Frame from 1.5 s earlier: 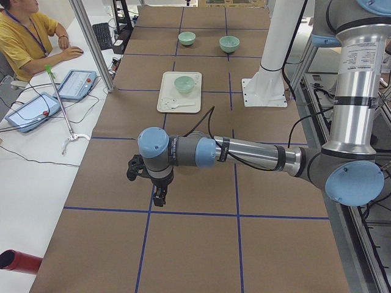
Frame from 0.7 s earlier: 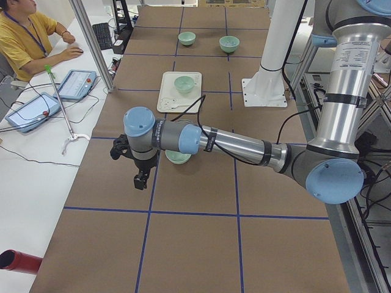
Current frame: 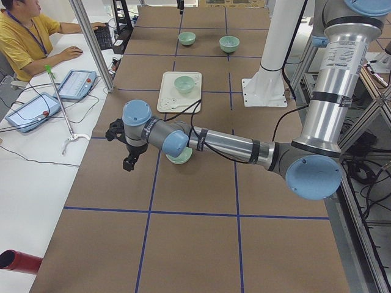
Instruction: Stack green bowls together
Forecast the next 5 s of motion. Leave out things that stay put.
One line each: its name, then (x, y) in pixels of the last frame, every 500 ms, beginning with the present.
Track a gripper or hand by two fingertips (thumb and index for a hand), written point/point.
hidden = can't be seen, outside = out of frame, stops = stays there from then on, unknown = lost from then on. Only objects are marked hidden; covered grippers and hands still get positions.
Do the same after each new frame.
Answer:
light green bowl: (178, 154) (178, 154) (178, 154) (174, 134) (169, 107) (164, 83) (175, 80) (183, 78) (184, 81) stops
left gripper: (127, 171)/(130, 168) (148, 171)/(150, 166) (169, 170)/(171, 165) (171, 148)/(172, 143) (168, 120)/(169, 116) (166, 93)/(167, 91) (176, 89)/(177, 87) (185, 86)/(185, 84) (185, 88)/(185, 85) (181, 93)/(182, 90) (165, 108)/(166, 105)

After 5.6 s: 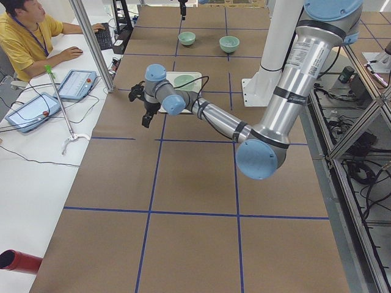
light green bowl: (187, 38) (187, 38) (187, 38) (186, 39) (184, 40) (183, 41) (182, 55) (181, 69) (181, 76) (183, 78) (184, 80)
left gripper: (145, 128)/(147, 125) (147, 161)/(150, 158) (149, 195)/(152, 192) (151, 211)/(154, 208) (152, 212)/(155, 208) (153, 212)/(156, 209) stops
right gripper: (183, 20)/(183, 18) (184, 22)/(184, 20) (185, 23)/(185, 21) (185, 26)/(185, 25) (184, 31)/(184, 30) (183, 37)/(183, 35) (182, 50)/(182, 48) (182, 63)/(182, 62) (181, 69)/(181, 67) stops
hand on the left: (76, 48)/(82, 51) (76, 48)/(82, 51) (76, 48)/(82, 51) (74, 46)/(80, 48) (69, 43)/(75, 43) (64, 39)/(70, 38) (51, 29)/(56, 27) (38, 20)/(41, 15) (32, 16)/(35, 10) stops

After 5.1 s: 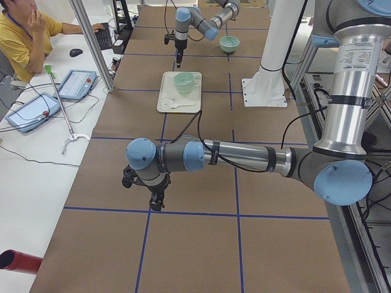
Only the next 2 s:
right gripper: (178, 68)/(179, 65) (171, 45)/(171, 43) (177, 30)/(177, 28) (186, 15)/(186, 13) (191, 7)/(191, 5)
hand on the left: (30, 16)/(33, 10) (32, 18)/(37, 11) (32, 19)/(38, 12) stops

